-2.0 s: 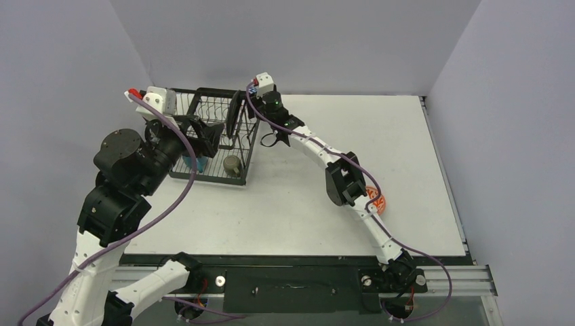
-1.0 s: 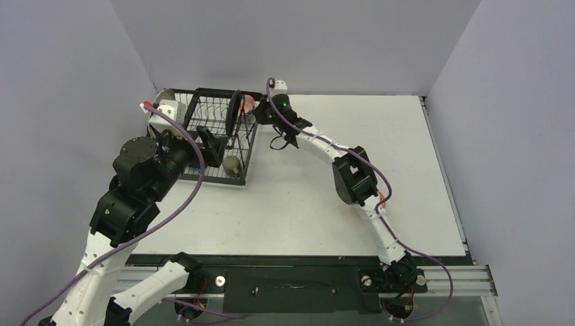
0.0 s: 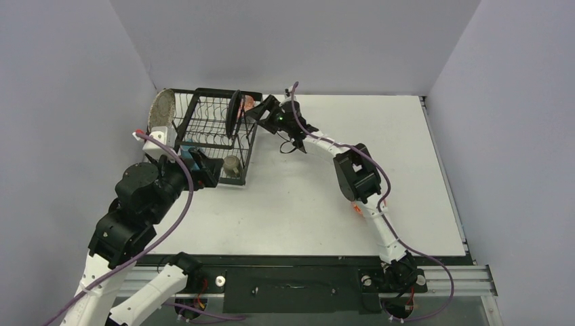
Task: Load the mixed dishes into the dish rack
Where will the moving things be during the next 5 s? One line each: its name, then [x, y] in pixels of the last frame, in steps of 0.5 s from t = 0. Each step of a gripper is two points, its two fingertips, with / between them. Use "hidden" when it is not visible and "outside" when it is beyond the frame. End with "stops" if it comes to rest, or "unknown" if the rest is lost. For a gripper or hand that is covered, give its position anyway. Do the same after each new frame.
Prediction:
black wire dish rack: [209, 135] [209, 135] [209, 135] [211, 139] [212, 143] [211, 156] [215, 163] stops
blue patterned bowl with red interior: [247, 105] [247, 105] [247, 105] [249, 109] [251, 115] [248, 130] [254, 138] stops
speckled grey plate: [162, 112] [162, 112] [162, 112] [163, 112] [163, 112] [151, 130] [156, 133] stops
black plate: [234, 113] [234, 113] [234, 113] [234, 119] [232, 127] [223, 146] [221, 156] stops
blue mug: [193, 159] [193, 159] hidden hidden [192, 167] [186, 177] stops
small beige cup: [232, 166] [232, 166] [232, 166] [231, 170] [228, 176] [219, 191] [217, 199] stops
robot's left gripper: [195, 159]/[222, 159] [198, 145]/[226, 147] [200, 140]/[228, 143] [199, 138]/[227, 141] [199, 138]/[227, 141] [199, 137]/[227, 140] [197, 137]/[226, 141] [196, 138]/[225, 143] stops
robot's right gripper: [246, 114]/[257, 123] [248, 121]/[259, 131] [246, 125]/[255, 134] [248, 127]/[253, 135] [250, 138]/[256, 146] [246, 154]/[252, 161] [257, 161]/[274, 164] [267, 141]/[281, 140] [257, 126]/[267, 124] [261, 130]/[269, 129] [261, 135]/[264, 134]

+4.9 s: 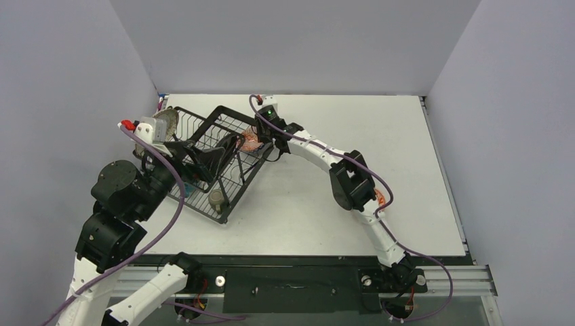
blue patterned bowl with red interior: [252, 139] [251, 136] [248, 123] [252, 97] [259, 102] [256, 105] [254, 108] [255, 109] [245, 110] hidden [241, 104]
robot's left gripper: [195, 141]/[223, 147] [195, 141]/[223, 147] [194, 136]/[224, 141] [195, 74]/[224, 71] [240, 86]/[260, 92] [237, 85]/[251, 89] [241, 88]/[245, 89] [239, 93]/[241, 95] [227, 102]/[228, 103] stops
robot's right gripper: [259, 136]/[265, 135] [261, 133]/[264, 132] [257, 117]/[259, 115] [262, 88]/[265, 87] [264, 88]/[266, 86] [262, 90]/[264, 89] [258, 93]/[260, 92] [257, 92]/[260, 91] [253, 97]/[265, 92] [298, 102]/[311, 103] [276, 98]/[286, 105]

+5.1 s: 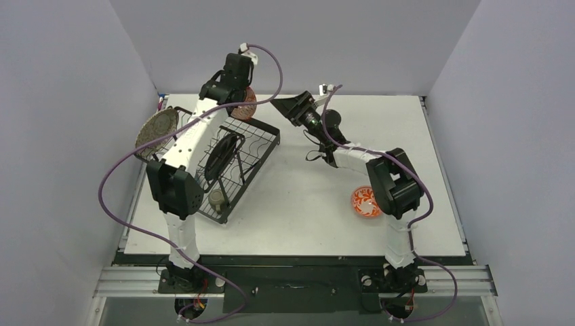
blue patterned bowl with red interior: [241, 104] [244, 109] [250, 113] [254, 113] [257, 111] [259, 113] [258, 114] [254, 110] [250, 104] [253, 103] [247, 108]
robot's left gripper: [225, 94]/[226, 94] [228, 102]/[229, 103] [234, 105]/[235, 106] [239, 108]/[241, 109] [242, 109]/[243, 110] [243, 108]/[245, 108] [243, 109]/[245, 109] [233, 100]/[249, 105] [210, 85]/[242, 88] [179, 71]/[216, 69] [192, 77]/[228, 78]
robot's right gripper: [271, 102]/[278, 107] [267, 128]/[279, 115] [267, 145]/[267, 129] [258, 137]/[257, 121] [254, 144]/[254, 127] [250, 134]/[253, 122] [249, 130]/[250, 127] [245, 128]/[246, 124] [231, 109]/[233, 106] [254, 101]/[255, 101] [239, 103]/[239, 104]

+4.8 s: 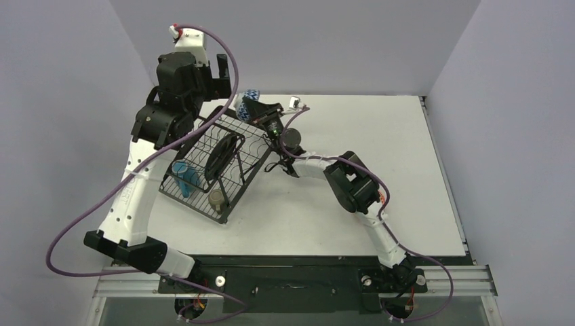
blue patterned bowl with red interior: [248, 104] [245, 115] [242, 125] [242, 128] [242, 131] stops
robot's left gripper: [189, 78]/[225, 78] [187, 75]/[225, 77] [187, 78]/[225, 81] [183, 78]/[221, 82] [183, 78]/[221, 82] [183, 78]/[221, 82] [187, 84]/[225, 89] [193, 93]/[229, 99] [220, 105]/[251, 114] [236, 104]/[268, 117] [199, 108]/[236, 122]
robot's right gripper: [244, 98]/[245, 99] [238, 116]/[239, 117] [236, 118]/[237, 119] [234, 120]/[235, 121] [235, 125]/[236, 126] [233, 124]/[238, 129] [229, 115]/[240, 123] [259, 120]/[276, 126] [327, 161]/[352, 159] [345, 195]/[362, 193] [346, 201]/[354, 201]

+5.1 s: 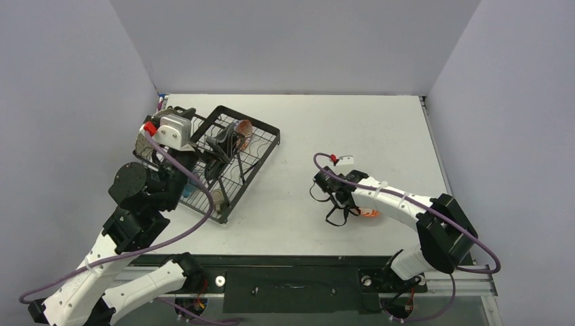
orange and white patterned bowl: [368, 202] [369, 204] [367, 204] [351, 185] [293, 136] [262, 105] [251, 122] [255, 135] [256, 140] stops
robot's left gripper: [195, 108]/[233, 122] [189, 110]/[228, 121] [186, 109]/[225, 119] [181, 109]/[220, 118] stops
robot's right gripper: [347, 203]/[354, 202] [352, 202]/[355, 202] [353, 201]/[355, 201] [339, 178]/[342, 179] [294, 129]/[295, 130] [270, 99]/[270, 100] [261, 116]/[261, 117] [262, 129]/[262, 130] [261, 134]/[261, 135] [263, 135]/[263, 136] [259, 133]/[261, 140]

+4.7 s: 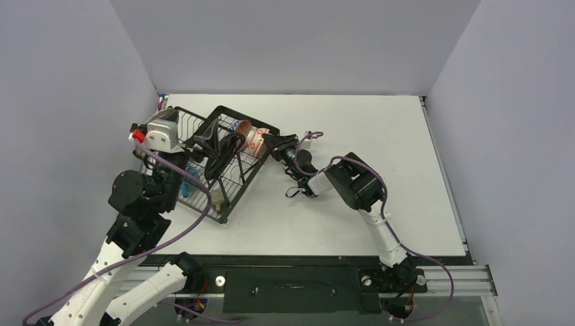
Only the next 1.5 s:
robot's left gripper: [177, 110]/[216, 118] [177, 110]/[215, 117] [180, 110]/[218, 117] [162, 115]/[201, 117]
robot's right gripper: [263, 135]/[263, 137] [257, 132]/[262, 139] [286, 129]/[301, 135] [369, 140]/[397, 144]

